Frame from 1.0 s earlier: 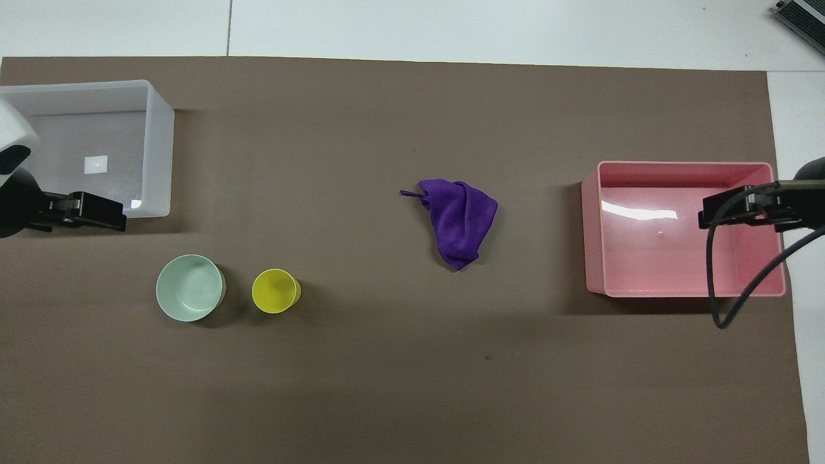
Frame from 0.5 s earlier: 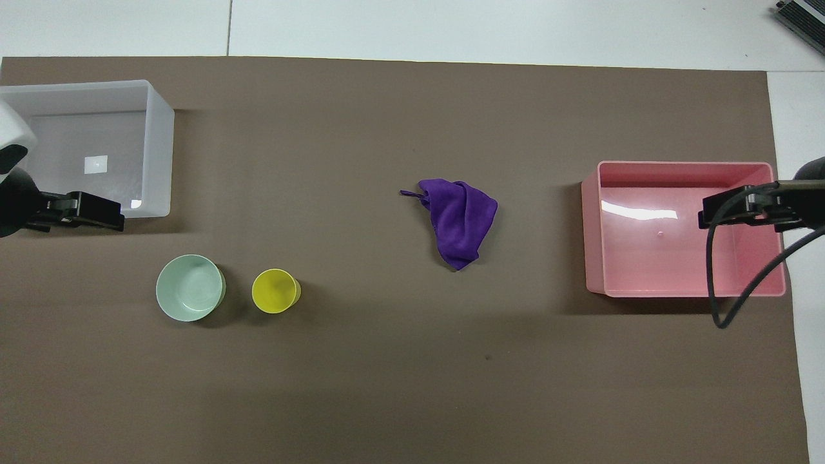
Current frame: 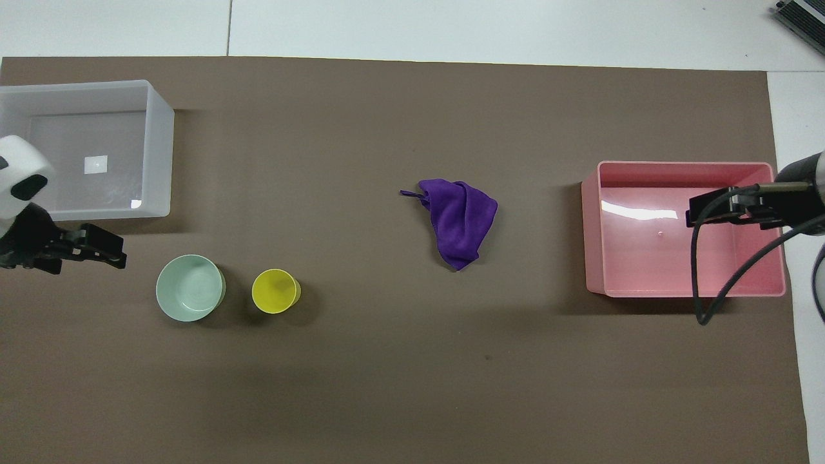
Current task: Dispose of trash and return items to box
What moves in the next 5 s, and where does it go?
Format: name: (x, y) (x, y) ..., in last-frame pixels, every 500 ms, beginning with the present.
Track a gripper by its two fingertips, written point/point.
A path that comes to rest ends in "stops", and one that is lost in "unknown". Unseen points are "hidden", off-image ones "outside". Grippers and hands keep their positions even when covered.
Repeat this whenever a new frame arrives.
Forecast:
pale green bowl: (190, 287) (190, 287) (190, 287) (190, 286) (145, 263) (64, 211) (52, 153) (73, 152) (91, 162) stops
purple cloth: (458, 222) (458, 222) (458, 222) (458, 222) (459, 222) (463, 221) (484, 214) (576, 210) (706, 209) (687, 218) (666, 228)
robot's left gripper: (118, 260)/(57, 265) (176, 281)/(128, 286) (176, 287)/(137, 291) (177, 290)/(164, 291) (143, 271)/(142, 271) (15, 221)/(14, 221) (26, 154)/(25, 155) (60, 167)/(59, 167) (77, 154)/(49, 162) (84, 153)/(31, 165) (221, 246)/(168, 247)
robot's right gripper: (761, 221)/(691, 218) (676, 208)/(612, 213) (545, 188)/(495, 194) (492, 201)/(447, 209) (482, 209)/(443, 221) (473, 217)/(463, 219) (490, 208)/(486, 208) (608, 198)/(603, 197) (728, 207)/(723, 207) (698, 218)/(694, 217) (685, 224)/(660, 220)

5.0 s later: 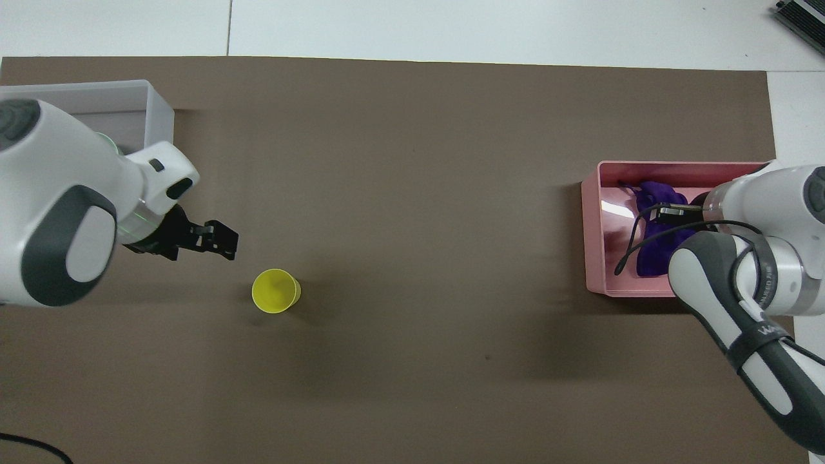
yellow cup: (276, 291) (276, 291) (277, 293) (205, 249) (72, 186) (68, 166) (77, 163) stops
robot's left gripper: (227, 251)/(174, 252) (275, 287)/(227, 286) (267, 295)/(256, 295) (213, 263)/(211, 264) (45, 196)/(43, 197) (44, 160)/(42, 161) (61, 171)/(59, 172) (66, 152)/(31, 165) (44, 154)/outside (106, 169)/(34, 163) (103, 220)/(33, 217)
robot's right gripper: (684, 223)/(657, 218) (681, 189)/(627, 184) (725, 191)/(662, 182) (780, 217)/(709, 206) (801, 219)/(728, 211) (807, 225)/(735, 218) (816, 240)/(741, 234) (807, 234)/(733, 230) stops

